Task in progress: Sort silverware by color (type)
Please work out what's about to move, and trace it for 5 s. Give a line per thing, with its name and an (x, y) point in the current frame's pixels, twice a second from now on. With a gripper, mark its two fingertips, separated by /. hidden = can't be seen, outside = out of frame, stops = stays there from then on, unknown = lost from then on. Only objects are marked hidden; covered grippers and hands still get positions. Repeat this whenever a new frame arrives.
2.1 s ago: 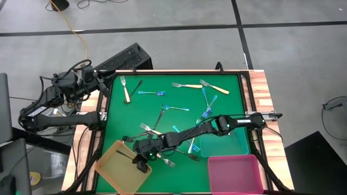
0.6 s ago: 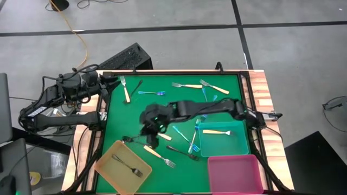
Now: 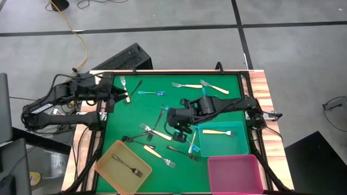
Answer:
iridescent blue fork: (175, 108) (175, 108) (175, 108) (175, 108) (175, 108) (175, 108) (175, 98) (162, 78) (162, 77) (165, 80) (166, 83)
robot's left gripper: (127, 93)/(129, 96) (150, 99)/(151, 103) (167, 103)/(168, 107) (171, 103)/(172, 109) (170, 106)/(170, 111) (169, 109)/(169, 109) (170, 101)/(170, 101) (156, 82)/(156, 82) (155, 77)/(155, 77) (163, 84)/(163, 84) (161, 92)/(161, 92)
robot's right gripper: (175, 125)/(176, 121) (189, 139)/(190, 135) (191, 141)/(192, 137) (191, 142)/(192, 138) (191, 143)/(192, 139) (192, 144)/(193, 140) (189, 141)/(191, 137) (189, 130)/(190, 126) (200, 116)/(201, 112) (193, 104)/(193, 101) (179, 100)/(180, 91)

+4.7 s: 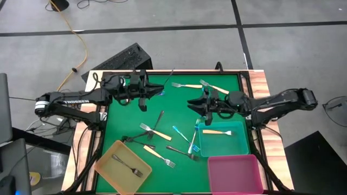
iridescent blue fork: (166, 81) (165, 84) (164, 88) (163, 90) (165, 90) (166, 89) (166, 88) (170, 86) (181, 91) (208, 126) (224, 156)
robot's left gripper: (164, 87)/(164, 87) (161, 93)/(161, 93) (161, 96)/(161, 96) (161, 96)/(161, 96) (161, 94)/(161, 94) (165, 95)/(165, 95) (165, 94)/(165, 94) (166, 97)/(166, 99) (158, 96)/(158, 101) stops
robot's right gripper: (187, 105)/(187, 100) (174, 100)/(175, 91) (162, 99)/(162, 90) (161, 94)/(162, 85) (161, 93)/(162, 85) (161, 95)/(162, 87) (162, 90)/(162, 89) (163, 90)/(163, 90) (177, 91)/(177, 90) (209, 133)/(209, 132) (227, 164)/(227, 163)

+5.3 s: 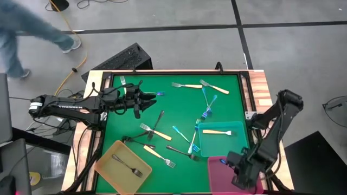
iridescent blue fork: (233, 168) (234, 178) stops
robot's left gripper: (156, 97)/(156, 101) (156, 98)/(156, 102) (156, 99)/(156, 102) (155, 98)/(156, 102) (155, 98)/(156, 101) (155, 98)/(156, 101) (155, 98)/(156, 101) (155, 98)/(156, 101) (155, 98)/(156, 101) (156, 99)/(156, 102) (146, 91)/(149, 94)
robot's right gripper: (236, 174)/(236, 173) (240, 177)/(240, 176) (238, 180)/(238, 179) (235, 180)/(235, 179) (235, 179)/(234, 178) (234, 179)/(234, 177) (234, 181)/(234, 176) (235, 182)/(234, 175) (235, 182)/(234, 174) (235, 168)/(234, 160) (219, 144)/(221, 137)

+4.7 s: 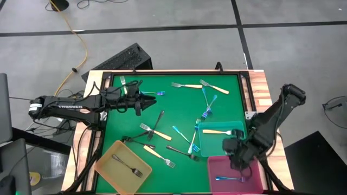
wooden-handled fork: (125, 89) (125, 89) (125, 89) (125, 89) (125, 89) (125, 89) (125, 89) (126, 89) (128, 87) (137, 78) (146, 69)
robot's left gripper: (155, 98)/(156, 101) (132, 83)/(137, 85) (126, 88)/(131, 87) (125, 90)/(130, 90) (123, 93)/(128, 92) (125, 90)/(130, 89) (125, 93)/(129, 92) (126, 95)/(129, 94) (129, 93)/(130, 93) (136, 77)/(136, 77) (148, 75)/(148, 76)
robot's right gripper: (227, 156)/(228, 148) (216, 140)/(218, 132) (213, 137)/(215, 130) (211, 136)/(213, 129) (210, 134)/(212, 127) (210, 133)/(212, 126) (209, 131)/(212, 124) (209, 131)/(212, 124) (208, 130)/(212, 123) (199, 123)/(203, 116) (179, 103)/(180, 97)

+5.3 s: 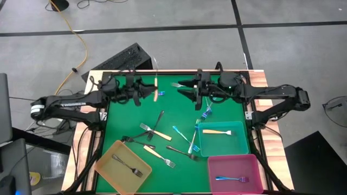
wooden-handled fork: (156, 80) (169, 87) (177, 89) (177, 89) (187, 95) (203, 106) (219, 116) (217, 137) (223, 139) (222, 138) (220, 139)
robot's left gripper: (157, 86)/(157, 87) (170, 94)/(170, 95) (177, 96)/(177, 97) (177, 96)/(177, 97) (177, 97)/(177, 101) (170, 100)/(171, 106) (167, 100)/(167, 106) stops
robot's right gripper: (177, 89)/(178, 82) (177, 91)/(178, 81) (170, 96)/(171, 88) (171, 92)/(171, 89) (171, 90)/(172, 89) (193, 92)/(194, 90) (216, 120)/(216, 118) (220, 138)/(219, 136) (225, 141)/(225, 139) (224, 141)/(224, 139) (220, 142)/(220, 140)

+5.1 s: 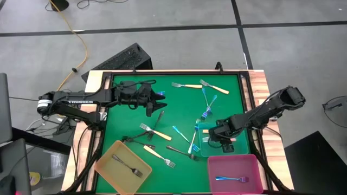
black fork: (133, 93) (133, 93) (133, 93) (133, 93) (133, 93) (133, 93) (133, 93) (133, 93) (133, 93) (134, 94) (140, 84)
robot's left gripper: (165, 98)/(167, 104) (165, 98)/(167, 104) (165, 98)/(167, 104) (163, 101)/(165, 107) (154, 101)/(158, 106) (148, 88)/(152, 94) (135, 83)/(141, 87) (132, 88)/(137, 93) (131, 95)/(135, 99) (133, 97)/(133, 97) (138, 88)/(138, 88)
robot's right gripper: (221, 142)/(220, 140) (220, 141)/(219, 138) (220, 141)/(219, 137) (220, 140)/(219, 136) (218, 140)/(218, 135) (215, 139)/(216, 135) (212, 138)/(213, 134) (212, 138)/(213, 134) (211, 137)/(212, 133) (210, 137)/(212, 133) (204, 132)/(205, 129)

